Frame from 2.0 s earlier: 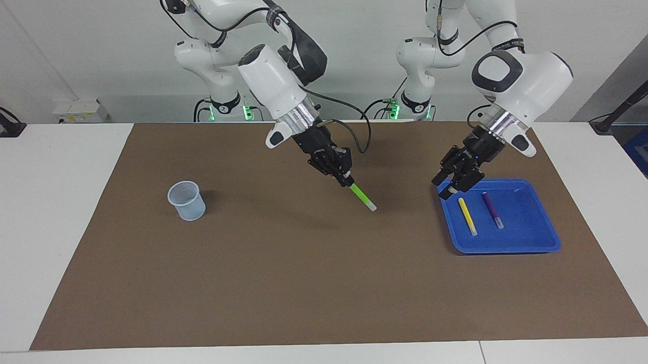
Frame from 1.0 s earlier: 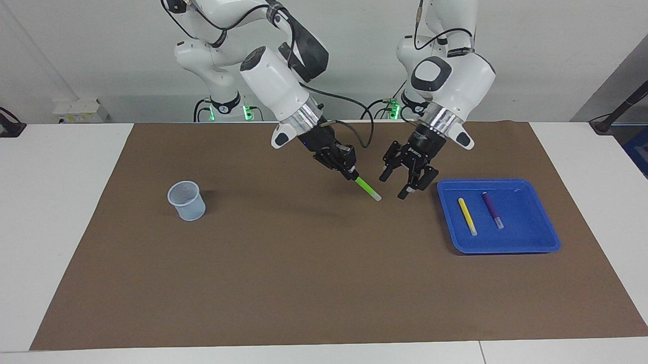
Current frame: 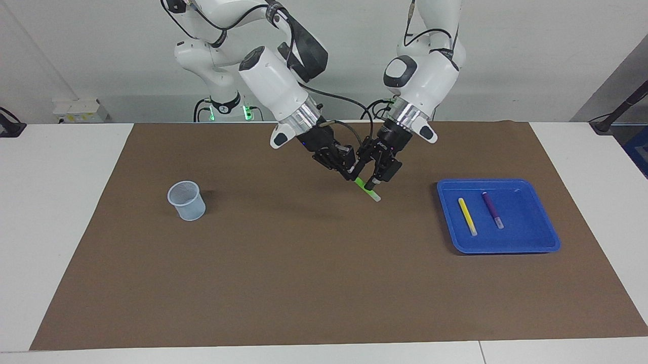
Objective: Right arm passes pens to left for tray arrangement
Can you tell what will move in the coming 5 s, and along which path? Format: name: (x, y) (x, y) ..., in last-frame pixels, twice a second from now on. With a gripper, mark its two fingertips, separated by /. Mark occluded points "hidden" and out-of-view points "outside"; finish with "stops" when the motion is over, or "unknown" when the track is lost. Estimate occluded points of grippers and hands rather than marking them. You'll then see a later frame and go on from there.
green pen: (363, 185) (363, 185) (362, 184) (361, 184) (355, 181) (366, 182) (405, 181) (453, 180) (490, 177) (507, 185) (516, 195)
robot's left gripper: (367, 189)/(355, 175) (363, 189)/(354, 178) (362, 187)/(359, 184) (361, 187)/(358, 184) (354, 184)/(351, 181) (359, 185)/(358, 182) (400, 184)/(400, 181) (450, 181)/(452, 179) (487, 176)/(491, 176) (503, 183)/(508, 183) (512, 193)/(517, 193)
robot's right gripper: (351, 178)/(355, 178) (351, 178)/(355, 178) (350, 178)/(355, 178) (349, 178)/(354, 178) (328, 177)/(346, 178) (265, 175)/(294, 174) (213, 157)/(245, 158) (175, 142)/(209, 140) (160, 145)/(196, 144) (163, 148)/(199, 147) (165, 152)/(200, 151)

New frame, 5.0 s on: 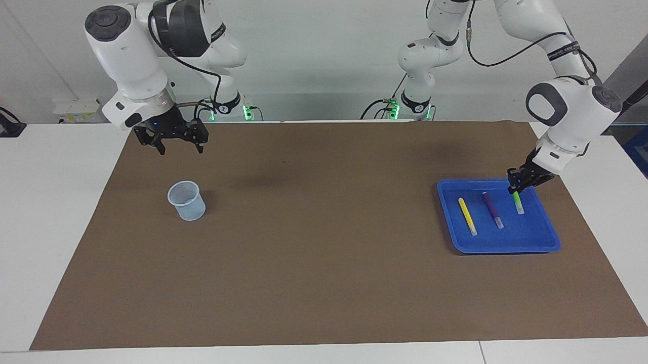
green pen: (515, 194) (520, 207) (517, 206) (517, 210) (524, 210) (531, 210) stops
robot's left gripper: (511, 192)/(517, 192) (517, 205)/(522, 205) (514, 205)/(519, 205) (512, 210)/(518, 209) (507, 209)/(531, 208) (515, 211)/(542, 210) (526, 210)/(553, 208) (523, 202)/(552, 199) (516, 189)/(547, 186) (501, 155)/(537, 153) (499, 136)/(536, 133)

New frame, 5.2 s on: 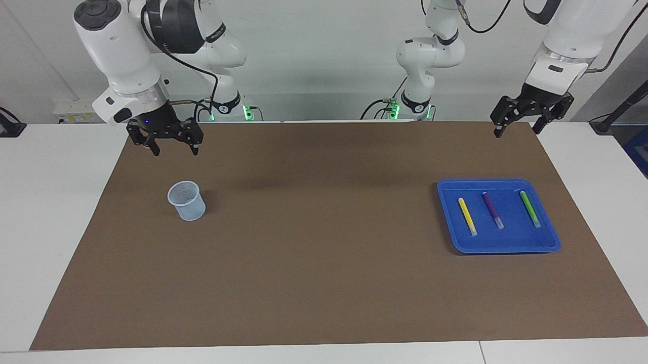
robot's left gripper: (499, 134)/(535, 131) (506, 124)/(542, 120) (497, 124)/(534, 120) (493, 122)/(528, 119) (493, 121)/(526, 119) (496, 121)/(529, 119) (497, 121)/(530, 119) (497, 121)/(531, 119) (495, 123)/(529, 121) (489, 130)/(522, 128) (490, 128)/(522, 125)

